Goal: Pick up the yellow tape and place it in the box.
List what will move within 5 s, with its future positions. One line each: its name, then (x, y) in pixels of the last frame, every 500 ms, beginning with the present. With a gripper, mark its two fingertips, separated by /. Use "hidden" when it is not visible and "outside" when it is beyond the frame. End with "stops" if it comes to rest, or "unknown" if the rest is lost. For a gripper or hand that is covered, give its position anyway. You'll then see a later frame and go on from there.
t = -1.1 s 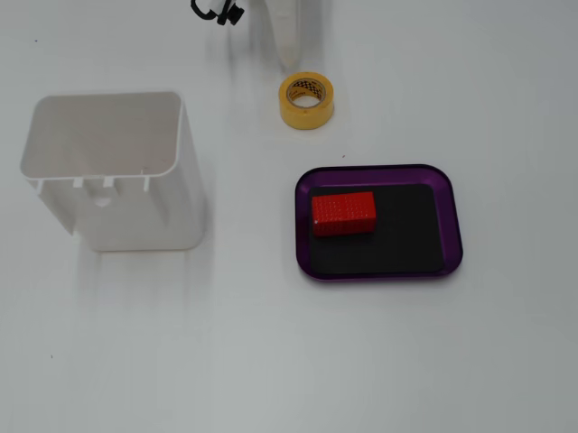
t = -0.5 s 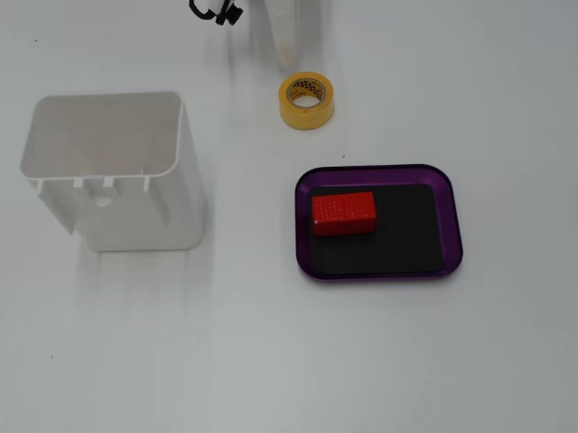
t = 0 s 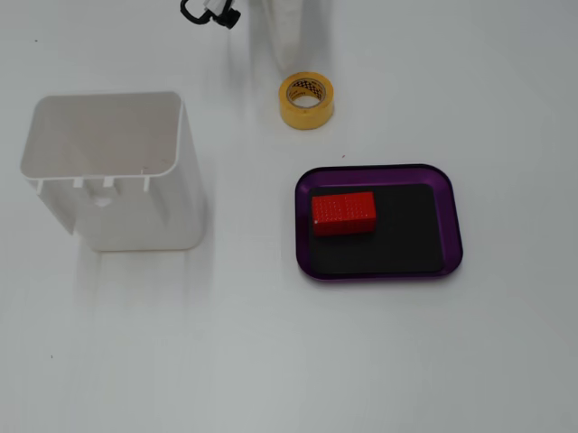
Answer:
yellow tape roll: (306, 100) (306, 100) (306, 100) (308, 99) (319, 77) (380, 117) (455, 173) (419, 206) (416, 222) stops
white robot gripper: (285, 67)/(283, 63) (282, 44)/(279, 38) (313, 78)/(293, 51) (312, 97)/(297, 75) (316, 74)/(306, 56) (373, 114)/(362, 96) (444, 170)/(429, 152) (416, 194)/(397, 173) (431, 191)/(397, 162) outside outside

